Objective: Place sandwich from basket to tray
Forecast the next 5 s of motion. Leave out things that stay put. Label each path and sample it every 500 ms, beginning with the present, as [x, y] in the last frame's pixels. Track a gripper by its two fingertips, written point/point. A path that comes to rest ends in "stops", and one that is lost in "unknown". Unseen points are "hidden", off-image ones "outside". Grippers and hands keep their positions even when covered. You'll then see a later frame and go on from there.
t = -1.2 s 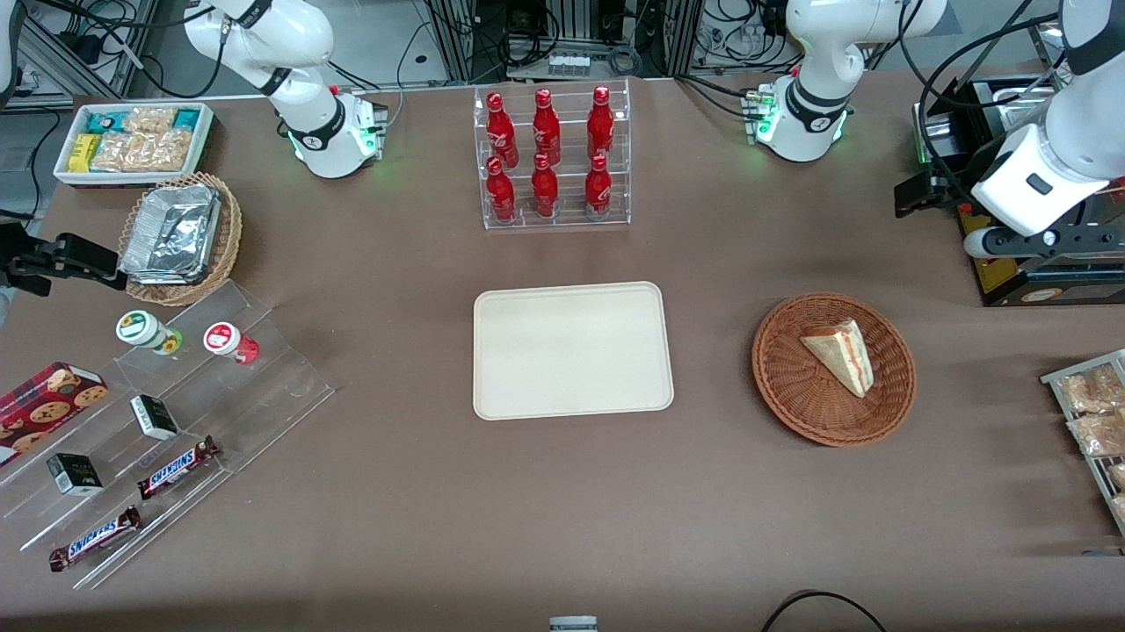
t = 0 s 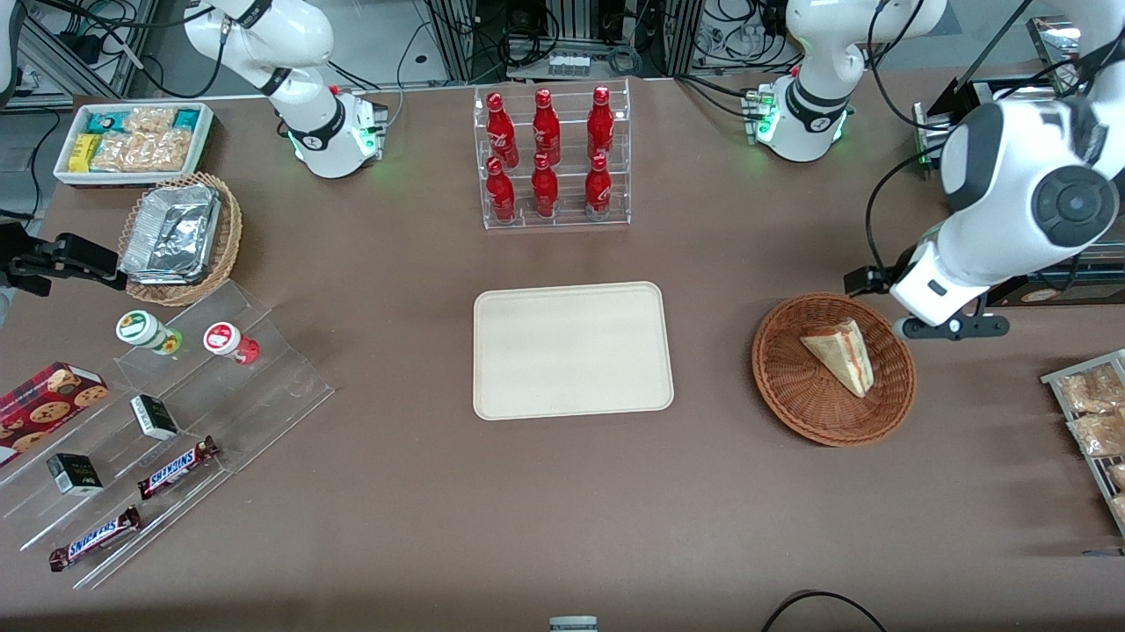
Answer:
triangular sandwich: [842, 355] [842, 355] [842, 355] [842, 354] [843, 352] [843, 350] [809, 346] [735, 340] [653, 338] [595, 342] [579, 349]
gripper: [855, 292]/[913, 289] [847, 326]/[898, 313] [836, 345]/[878, 320] [828, 351]/[868, 326] [825, 354]/[857, 330] [833, 346]/[844, 338] [826, 322]/[834, 319] [726, 306]/[734, 305] [636, 304]/[644, 303] [589, 320]/[597, 319] [575, 328]/[582, 327]

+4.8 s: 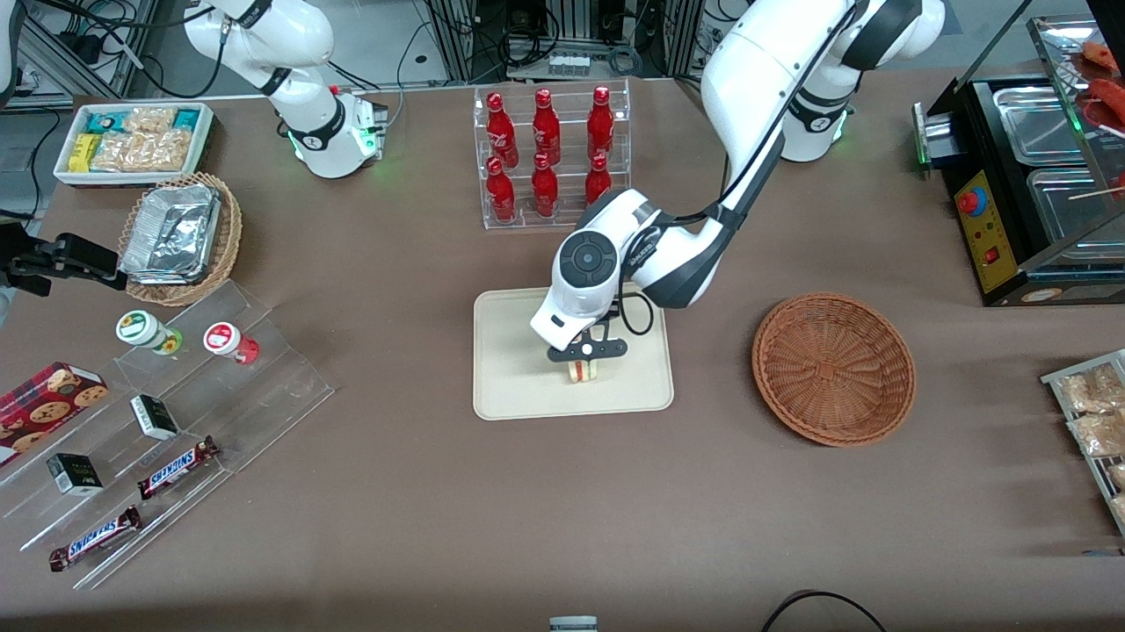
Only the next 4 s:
gripper: [575, 325]/[583, 324] [577, 329]/[584, 328] [573, 332]/[586, 330] [557, 331]/[601, 323] [567, 303]/[619, 294] [621, 314]/[677, 306] [697, 315]/[756, 309] [795, 304]/[857, 303] [865, 248]/[931, 252]

